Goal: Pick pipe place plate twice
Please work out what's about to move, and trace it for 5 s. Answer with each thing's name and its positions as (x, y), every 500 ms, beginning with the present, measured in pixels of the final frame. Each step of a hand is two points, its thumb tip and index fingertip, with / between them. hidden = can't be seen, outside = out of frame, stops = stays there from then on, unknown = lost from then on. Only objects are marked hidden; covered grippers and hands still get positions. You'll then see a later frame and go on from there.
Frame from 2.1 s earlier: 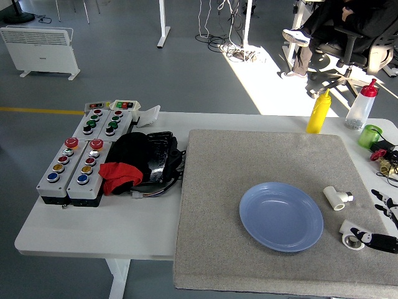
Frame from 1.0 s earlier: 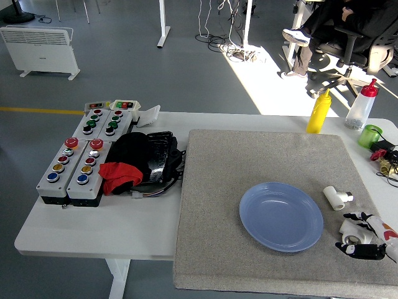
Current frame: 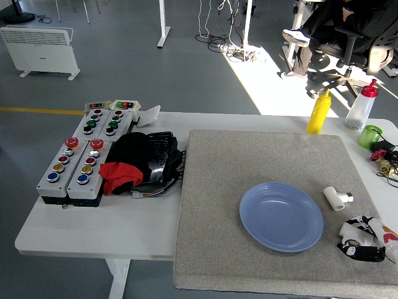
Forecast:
wide white pipe tee: (356, 237) (357, 231) (342, 208) (315, 202) (299, 209) (299, 215) stops
white pipe tee with valve stem: (337, 198) (336, 199) hidden hidden (336, 199) (336, 199) (336, 199) (336, 199) (336, 199) (338, 198) (338, 184)
five-fingered robot hand: (337, 245)/(346, 222) (337, 237)/(348, 216) (324, 217)/(332, 193) (299, 212)/(303, 187) (287, 219)/(285, 190) (300, 212)/(297, 177) (317, 201)/(317, 167) (326, 211)/(328, 179) (331, 212)/(333, 189) (333, 210)/(336, 188) (333, 197)/(336, 175)

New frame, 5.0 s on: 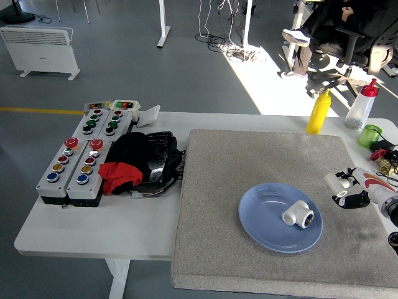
white pipe tee with valve stem: (338, 184) (300, 166) (263, 195) (262, 209) (259, 217) stops
five-fingered robot hand: (333, 197)/(336, 175) (296, 181)/(295, 154) (264, 212)/(257, 184) (266, 214)/(259, 182) (267, 205)/(262, 164) (320, 142)/(330, 111) outside outside outside outside outside

